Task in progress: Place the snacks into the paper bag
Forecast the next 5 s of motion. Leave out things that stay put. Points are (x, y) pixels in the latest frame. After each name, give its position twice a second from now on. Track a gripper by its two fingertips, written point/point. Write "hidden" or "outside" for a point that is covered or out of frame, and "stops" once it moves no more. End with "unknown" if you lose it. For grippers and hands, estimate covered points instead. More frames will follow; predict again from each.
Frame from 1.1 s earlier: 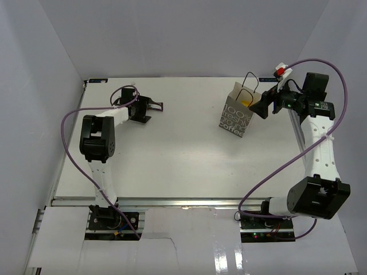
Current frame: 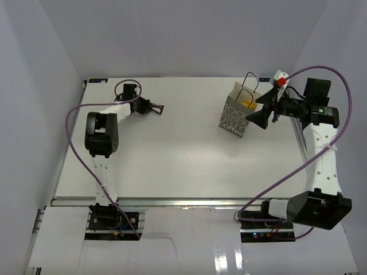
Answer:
brown snack bar: (153, 107) (171, 132) (178, 145) (180, 148) (179, 144) (227, 88) (248, 75) (251, 84) hidden hidden hidden
robot's left gripper: (153, 108)/(154, 107) (165, 131)/(166, 131) (177, 148)/(178, 148) (179, 149)/(180, 150) (174, 148)/(182, 153) (168, 151)/(176, 160) (169, 153)/(178, 161) (169, 152)/(178, 160) (167, 149)/(177, 157) (159, 133)/(172, 137) (155, 137)/(169, 140)
robot's right gripper: (245, 117)/(254, 101) (203, 144)/(204, 128) (173, 139)/(179, 134) (170, 143)/(172, 142) (171, 141)/(171, 141) (212, 84)/(212, 83) (253, 66)/(254, 66) (245, 81)/(248, 81) (248, 81)/(262, 77) (263, 107)/(282, 103) (267, 119)/(286, 117)

